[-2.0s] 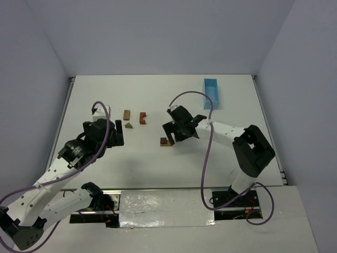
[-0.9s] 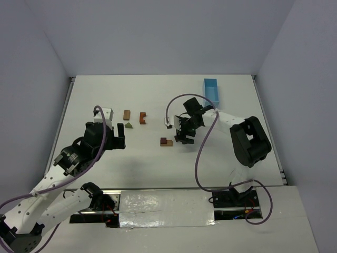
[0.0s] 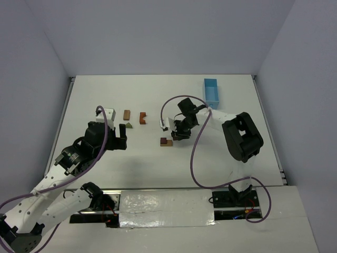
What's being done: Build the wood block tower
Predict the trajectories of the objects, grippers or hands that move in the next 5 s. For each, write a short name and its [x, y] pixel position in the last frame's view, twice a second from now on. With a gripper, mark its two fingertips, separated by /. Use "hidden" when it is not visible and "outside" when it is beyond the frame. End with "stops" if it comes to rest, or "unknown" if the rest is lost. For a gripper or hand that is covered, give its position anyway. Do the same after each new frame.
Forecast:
reddish-brown cube: [176, 137] [175, 140] [171, 140] stops
robot's right gripper: [178, 140]/[177, 135] [177, 143]/[177, 138] [175, 145]/[176, 140] [175, 144]/[175, 139] [174, 145]/[174, 140] [173, 144]/[173, 139] [173, 144]/[173, 139] [172, 144]/[172, 139] [172, 145]/[172, 138] [172, 147]/[173, 132] [174, 127]/[180, 126]

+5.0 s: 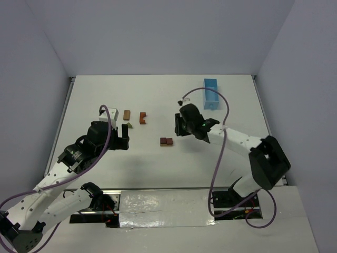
robot's left gripper: [109, 135]/[128, 138] [109, 135]/[128, 138] [109, 136]/[128, 138] [109, 136]/[128, 138] [109, 136]/[128, 138] [109, 136]/[128, 138] [109, 136]/[128, 138] [109, 136]/[128, 138] [107, 115]/[124, 112] [118, 113]/[128, 112] [120, 112]/[129, 111]
robot's right gripper: [176, 131]/[180, 130] [184, 141]/[184, 141] [176, 140]/[176, 140] [174, 141]/[174, 141] [174, 141]/[174, 141] [174, 142]/[174, 142] [177, 139]/[177, 139] [165, 127]/[168, 127] [167, 128]/[183, 123] [174, 149]/[187, 142] [176, 151]/[190, 143]

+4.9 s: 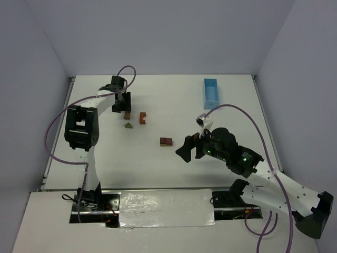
tan rectangular wood block: [127, 114] [129, 114] [130, 114] [129, 114] [133, 112] [154, 111] [174, 138] [171, 142] [169, 142] hidden [185, 151]
robot's left gripper: [120, 112]/[129, 111] [122, 112]/[131, 112] [123, 112]/[132, 112] [125, 114]/[133, 114] [127, 113]/[133, 114] [151, 109]/[157, 111] [170, 137]/[176, 140] [168, 140]/[174, 143] [165, 140]/[171, 143] [165, 138]/[176, 144] [177, 146]/[183, 155]
robot's right gripper: [176, 151]/[189, 143] [175, 153]/[188, 145] [174, 155]/[187, 147] [174, 155]/[187, 147] [174, 155]/[187, 147] [169, 157]/[181, 143] [168, 146]/[183, 132] [163, 149]/[175, 134] [160, 148]/[171, 135] [164, 147]/[173, 135] [177, 156]/[184, 141]

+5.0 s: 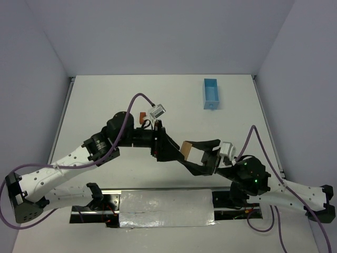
tan rectangular wood block: [185, 151] [182, 152] [177, 151] [172, 149] [172, 149] [172, 150] [172, 150] [171, 150] [170, 149] [170, 148] hidden
robot's left gripper: [179, 148]/[184, 156] [184, 152]/[184, 153] [177, 149]/[179, 150] [172, 147]/[175, 148] [172, 148]/[175, 149] [172, 148]/[175, 149] [172, 148]/[175, 150] [173, 148]/[175, 149] [171, 148]/[174, 149] [168, 144]/[176, 148] [127, 120]/[147, 120]
robot's right gripper: [177, 158]/[183, 142] [173, 160]/[179, 143] [174, 158]/[184, 135] [166, 164]/[175, 144] [168, 159]/[178, 139] [168, 158]/[178, 138] [166, 156]/[173, 142] [167, 156]/[175, 140] [165, 155]/[172, 141] [165, 154]/[173, 140] [165, 139]/[176, 132]

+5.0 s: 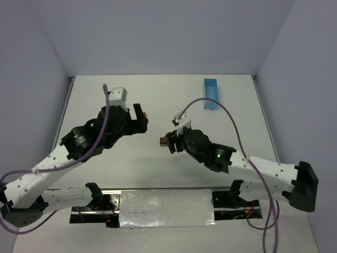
robot's left gripper: [127, 120]/[147, 120] [88, 135]/[109, 131] [93, 137]/[115, 135] [95, 137]/[116, 136] [95, 137]/[116, 136] [96, 137]/[117, 137] [97, 137]/[118, 137] stops
robot's right gripper: [165, 139]/[176, 132] [162, 135]/[174, 135] [159, 136]/[171, 136] [162, 135]/[174, 135] [161, 136]/[173, 136] stops

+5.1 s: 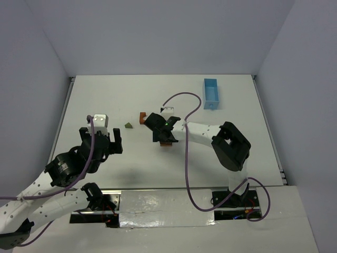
orange arch block: [143, 118] [143, 118] [143, 118] [143, 118] [143, 118] [143, 118] [143, 118] [143, 118] [143, 118] hidden [157, 138]
robot's left gripper: [100, 137]/[120, 138] [100, 137]/[121, 138] [100, 137]/[121, 138] [100, 137]/[121, 138] [101, 137]/[122, 138] [103, 137]/[124, 137] [129, 121]/[142, 120] [135, 122]/[147, 122] [138, 122]/[144, 122] [150, 121]/[157, 125] [154, 138]/[160, 144]
robot's right gripper: [160, 138]/[173, 138] [160, 138]/[173, 138] [161, 139]/[174, 139] [159, 139]/[173, 138] [159, 138]/[173, 138] [160, 132]/[178, 132] [172, 134]/[189, 133] [171, 139]/[187, 136] [170, 140]/[186, 136] [177, 123]/[189, 122] [174, 125]/[186, 123]

